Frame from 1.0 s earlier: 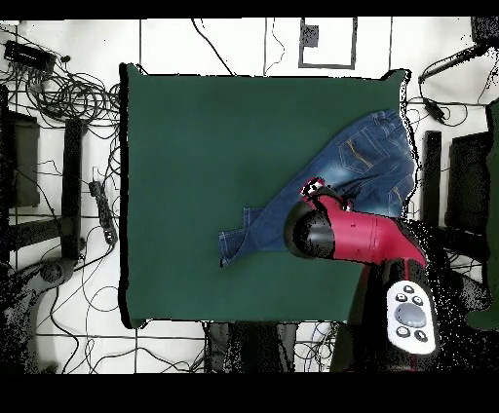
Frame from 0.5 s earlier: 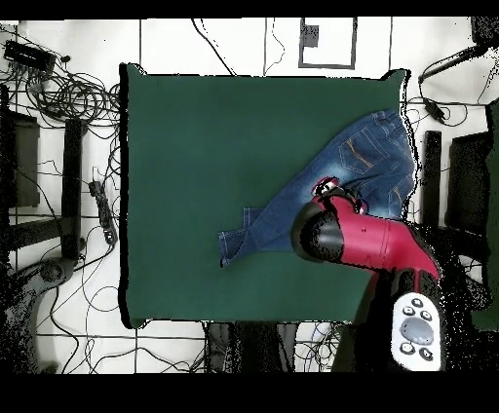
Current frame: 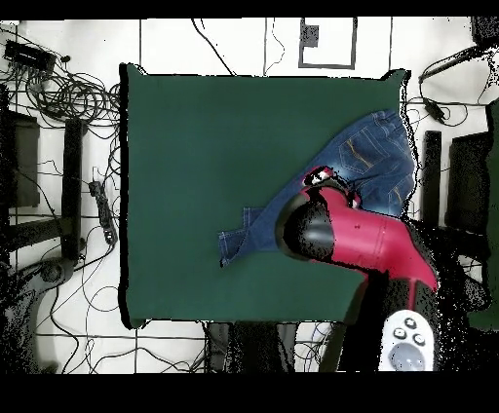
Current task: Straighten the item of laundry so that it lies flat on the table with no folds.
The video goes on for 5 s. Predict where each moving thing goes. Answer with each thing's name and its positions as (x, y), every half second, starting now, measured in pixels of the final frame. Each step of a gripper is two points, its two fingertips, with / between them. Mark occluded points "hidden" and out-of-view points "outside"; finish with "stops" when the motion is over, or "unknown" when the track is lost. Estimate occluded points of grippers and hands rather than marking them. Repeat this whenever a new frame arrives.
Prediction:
gripper: (332, 170)/(345, 183) (285, 165)/(298, 177) (267, 167)/(280, 180) (272, 177)/(282, 191) (281, 192)/(288, 206) (287, 201)/(293, 215) (288, 203)/(293, 216) (284, 201)/(291, 214) (273, 191)/(282, 203) (291, 186)/(291, 186) (315, 184)/(315, 184)

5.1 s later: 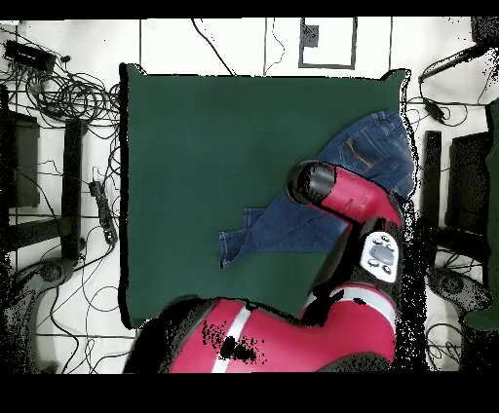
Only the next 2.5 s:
gripper: (316, 184)/(316, 184) (332, 180)/(332, 180) (340, 169)/(340, 169) (371, 164)/(371, 164) (385, 167)/(385, 167) (360, 162)/(360, 162)

